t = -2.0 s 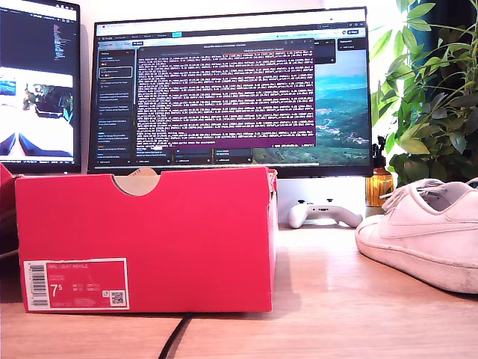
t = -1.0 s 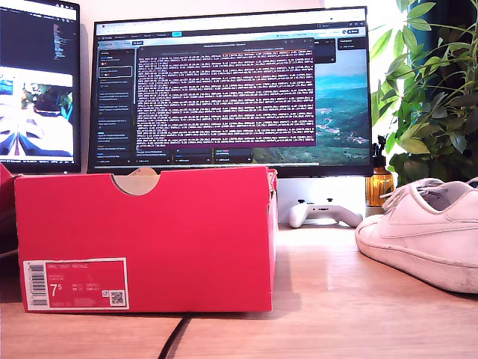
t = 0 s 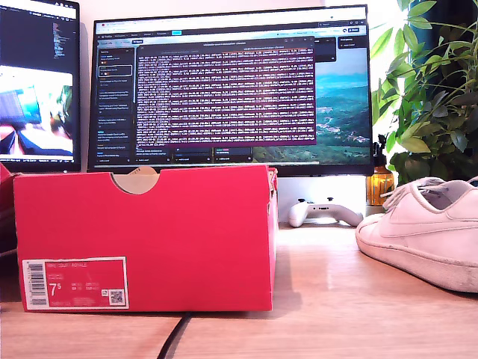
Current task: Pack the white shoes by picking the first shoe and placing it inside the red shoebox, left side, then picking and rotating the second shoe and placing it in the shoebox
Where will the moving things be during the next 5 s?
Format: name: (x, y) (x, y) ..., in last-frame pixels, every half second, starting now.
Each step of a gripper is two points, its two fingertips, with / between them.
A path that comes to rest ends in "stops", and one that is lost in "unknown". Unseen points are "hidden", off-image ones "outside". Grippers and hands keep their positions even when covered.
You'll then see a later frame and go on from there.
red shoebox: (146, 239) (146, 239) (146, 239) (145, 234) (150, 227) (149, 233) (149, 238) stops
white shoe: (432, 236) (432, 236) (432, 236) (432, 236) (432, 236) (431, 236) (426, 236) (338, 154) (251, 73) (194, 91) (164, 149)
right gripper: outside (421, 102)/(431, 103) (425, 111)/(434, 112) (425, 142)/(440, 145) (423, 182)/(455, 188) (419, 242)/(453, 232) (414, 251)/(445, 238) (317, 156)/(351, 156) (220, 62)/(256, 73) (155, 81)/(196, 96) (127, 143)/(170, 158)

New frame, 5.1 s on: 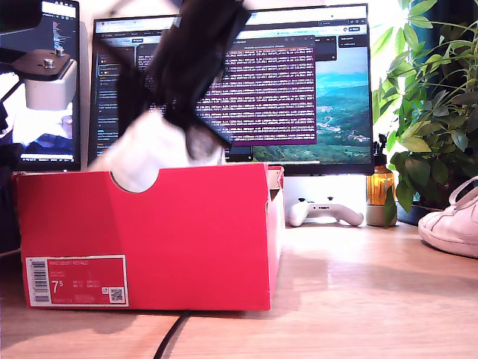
white shoe: (158, 160) (155, 200) (152, 217) (147, 223) stops
right gripper: (122, 156)/(164, 171) (133, 193)/(170, 207) (130, 206)/(167, 220) (109, 185)/(149, 209) (185, 167)/(222, 184) (261, 149)/(295, 158) (338, 131)/(368, 132) (400, 147)/(429, 143) (450, 159)/(477, 151) outside outside

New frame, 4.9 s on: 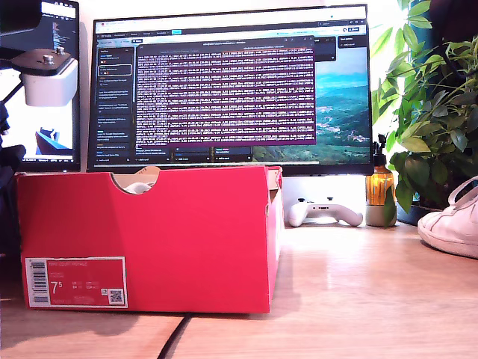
white shoe: (465, 224) (461, 223) (457, 221) (448, 200) (420, 102) (376, 48) (316, 77) (256, 106) (222, 130) (228, 148) (239, 188)
right gripper: outside outside outside outside outside outside outside outside (252, 122)/(263, 125) (249, 142)/(259, 145) (254, 187)/(264, 190)

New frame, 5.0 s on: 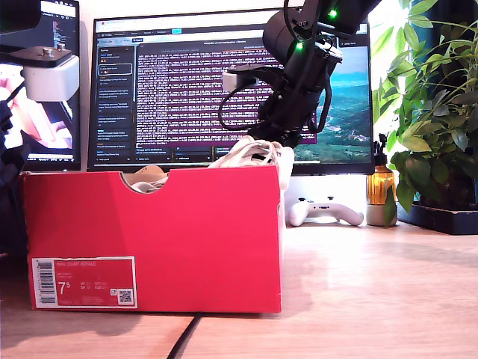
white shoe: (239, 188) (224, 228) stops
right gripper: (254, 187)/(264, 190) (246, 196)/(258, 196) (246, 151)/(253, 147) (297, 133)/(303, 129) (360, 122)/(367, 119) (423, 111)/(431, 109) outside outside outside outside outside

